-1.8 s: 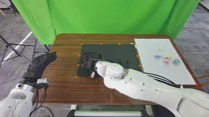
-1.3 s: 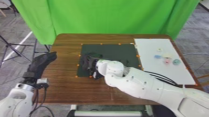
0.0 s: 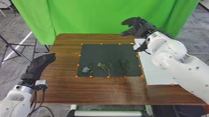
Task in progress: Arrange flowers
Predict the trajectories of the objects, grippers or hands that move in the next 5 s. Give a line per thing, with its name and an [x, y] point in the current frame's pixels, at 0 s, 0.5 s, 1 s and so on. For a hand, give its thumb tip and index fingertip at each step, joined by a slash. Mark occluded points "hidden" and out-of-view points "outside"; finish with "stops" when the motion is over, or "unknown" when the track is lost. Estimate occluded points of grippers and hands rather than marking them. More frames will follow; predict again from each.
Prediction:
pink flower: hidden [168, 61] [168, 61] hidden hidden hidden hidden [107, 55] [95, 56] [91, 57] [91, 58]
left robot hand: [55, 58]/[55, 53] [54, 59]/[55, 54] [54, 59]/[55, 54] [55, 59]/[55, 54] [55, 60]/[55, 55] [53, 59]/[53, 54] [52, 59]/[52, 54] [50, 56]/[49, 50] [51, 54]/[50, 49] [53, 54]/[54, 48] [56, 53]/[57, 48]
right robot hand: [121, 34]/[122, 24] [157, 46]/[161, 39] [164, 56]/[167, 52] [164, 61]/[166, 58] [162, 64]/[163, 62] [153, 59]/[153, 57] [144, 54]/[142, 53] [114, 55]/[111, 53] [93, 56]/[91, 55] [90, 58]/[87, 57] [90, 59]/[87, 58]

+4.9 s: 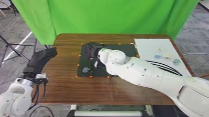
round teal flower: [176, 62] [176, 62] [176, 62] [176, 62] [176, 62] hidden hidden hidden hidden hidden [141, 42]
right robot hand: [90, 59]/[87, 58] [88, 61]/[85, 59] [89, 60]/[86, 59] [92, 61]/[88, 58] [93, 59]/[90, 55] [100, 47]/[99, 41] [127, 53]/[128, 48] [154, 60]/[156, 56] [166, 60]/[168, 56] [154, 48]/[154, 46] [139, 41]/[136, 39]

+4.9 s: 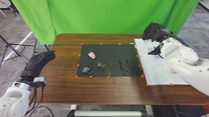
round teal flower: [148, 40] [113, 48] [104, 53] [101, 58] [101, 60] stops
left robot hand: [55, 56]/[55, 51] [56, 56]/[56, 51] [58, 56]/[58, 51] [60, 56]/[60, 51] [60, 56]/[60, 51] [60, 56]/[60, 50] [60, 56]/[59, 50] [59, 56]/[59, 51] stops
right robot hand: [145, 39]/[143, 38] [112, 46]/[109, 43] [103, 52]/[100, 49] [100, 57]/[98, 55] [99, 59]/[97, 57] [100, 59]/[97, 57] [99, 59]/[97, 55] [110, 44]/[111, 34] [134, 33]/[137, 20] [150, 50]/[153, 45] [153, 54]/[156, 50]

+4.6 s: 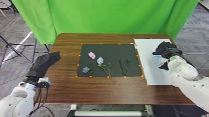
light blue flower: [158, 57] [156, 54] [155, 52] [140, 52] [122, 54] [107, 56] [107, 57] [107, 60] [108, 62] stops
left robot hand: [60, 58]/[59, 52] [59, 57]/[59, 52] [58, 57]/[58, 52] [59, 57]/[59, 52] [61, 57]/[61, 52] [64, 58]/[64, 52] [66, 58]/[66, 52] [66, 58]/[66, 52] [66, 58]/[66, 52] [66, 57]/[65, 52] [65, 57]/[64, 51]
right robot hand: [153, 54]/[156, 50] [153, 54]/[156, 50] [153, 54]/[155, 50] [141, 54]/[141, 50] [124, 56]/[122, 51] [109, 58]/[108, 53] [108, 59]/[107, 54] [109, 62]/[107, 57] [110, 62]/[108, 57] [123, 55]/[123, 48] [152, 39]/[158, 27]

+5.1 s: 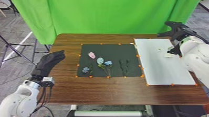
large white rose: [168, 55] [168, 55] [169, 57] [161, 46] [134, 46] [125, 52] [122, 57] [123, 57] [124, 60] stops
left robot hand: [64, 57]/[64, 51] [64, 56]/[64, 51] [64, 57]/[63, 52] [63, 58]/[63, 52] [64, 56]/[64, 50] [65, 55]/[64, 49] [65, 54]/[64, 48] [65, 54]/[65, 48] [65, 54]/[65, 49] [66, 55]/[65, 49] [68, 55]/[68, 50]
right robot hand: [157, 35]/[165, 23] [161, 54]/[167, 47] [165, 59]/[169, 54] [157, 46]/[160, 42] [131, 47]/[133, 42] [122, 53]/[123, 48] [120, 58]/[120, 53] [121, 60]/[119, 54] [122, 55]/[119, 48] [138, 44]/[140, 36] [150, 48]/[156, 42]

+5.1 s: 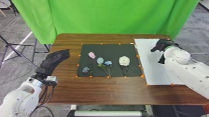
right robot hand: [151, 51]/[156, 46] [157, 54]/[159, 52] [163, 54]/[162, 51] [150, 45]/[148, 43] [140, 60]/[138, 58] [135, 65]/[132, 62] [131, 69]/[127, 66] [130, 69]/[126, 65] [129, 64]/[127, 58] [122, 62]/[119, 58] [114, 69]/[111, 65]

